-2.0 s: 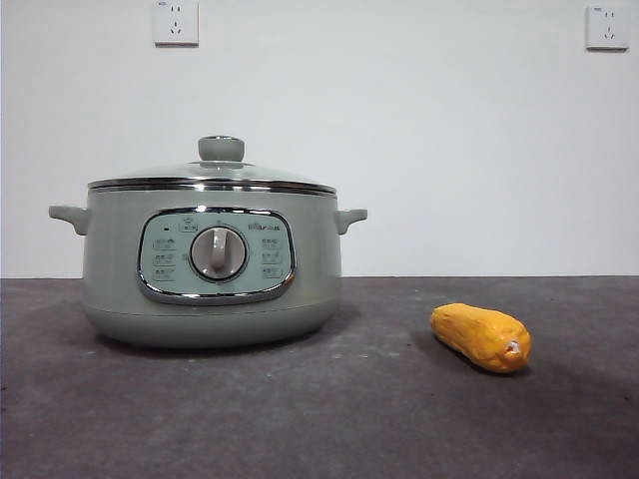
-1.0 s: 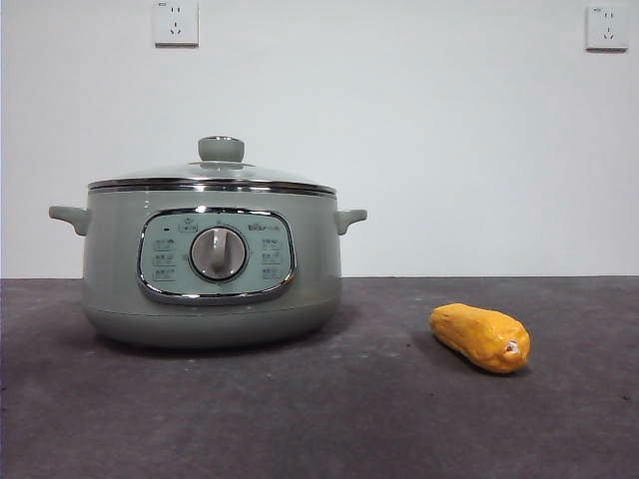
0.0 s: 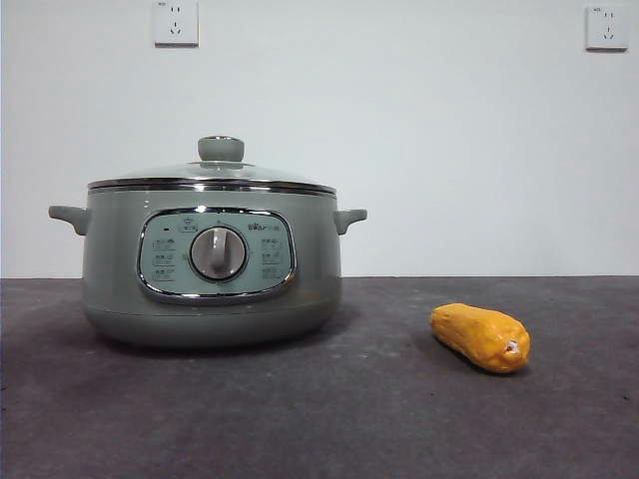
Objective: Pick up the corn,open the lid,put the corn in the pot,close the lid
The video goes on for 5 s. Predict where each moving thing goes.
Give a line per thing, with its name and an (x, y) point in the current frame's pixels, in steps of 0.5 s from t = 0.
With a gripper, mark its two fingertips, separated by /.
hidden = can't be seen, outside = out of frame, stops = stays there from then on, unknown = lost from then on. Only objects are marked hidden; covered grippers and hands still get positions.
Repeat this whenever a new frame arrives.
yellow corn cob: (481, 337) (481, 337) (482, 338) (488, 304) (519, 189) (576, 38) (589, 4) (589, 4) (588, 2) (561, 0) (419, 2)
glass pot lid with knob: (213, 173) (213, 173) (213, 173) (213, 173) (213, 173) (213, 173) (213, 173) (213, 173) (211, 157) (184, 73) (74, 22)
left gripper: outside outside outside outside outside (189, 144)/(251, 130) (195, 156)/(255, 143) (203, 154)/(243, 150) (200, 136)/(240, 132) (187, 51)/(229, 44) outside
right gripper: outside (452, 185)/(544, 221) (424, 303)/(498, 309) (443, 294)/(489, 287) (448, 244)/(494, 234) outside outside outside outside outside outside

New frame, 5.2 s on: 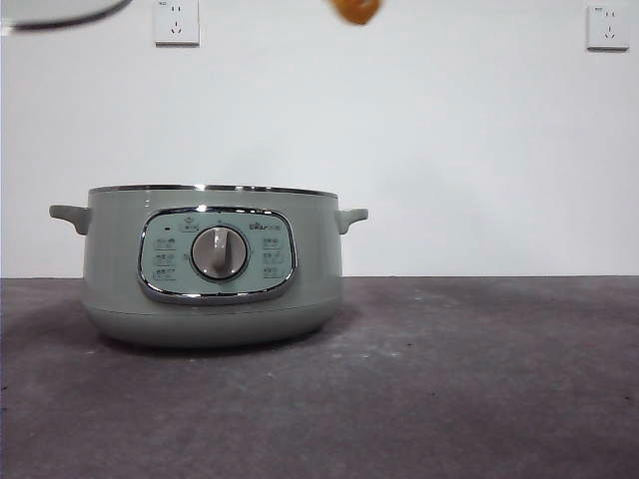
yellow corn cob: (355, 3) (246, 103) hidden hidden hidden hidden hidden hidden hidden hidden hidden
glass pot lid with knob: (25, 0) (0, 0) (0, 0) (0, 0) (10, 0) (71, 29) (125, 63) (169, 111) (201, 158) (210, 170) (212, 173)
left gripper: outside outside outside outside outside outside (118, 35)/(168, 29) (151, 78)/(197, 71) (190, 134)/(232, 129) (200, 148)/(241, 146) (202, 151)/(247, 147)
right gripper: outside (220, 85)/(259, 92) (202, 212)/(239, 220) (209, 248)/(247, 252) (191, 154)/(250, 166) outside outside outside outside outside outside

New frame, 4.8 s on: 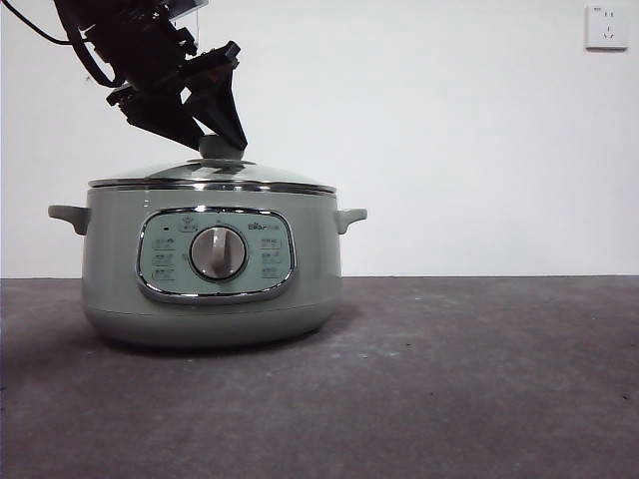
left gripper: (204, 151)/(245, 149) (200, 149)/(250, 142) (190, 28)/(243, 0) outside outside outside outside outside outside outside outside

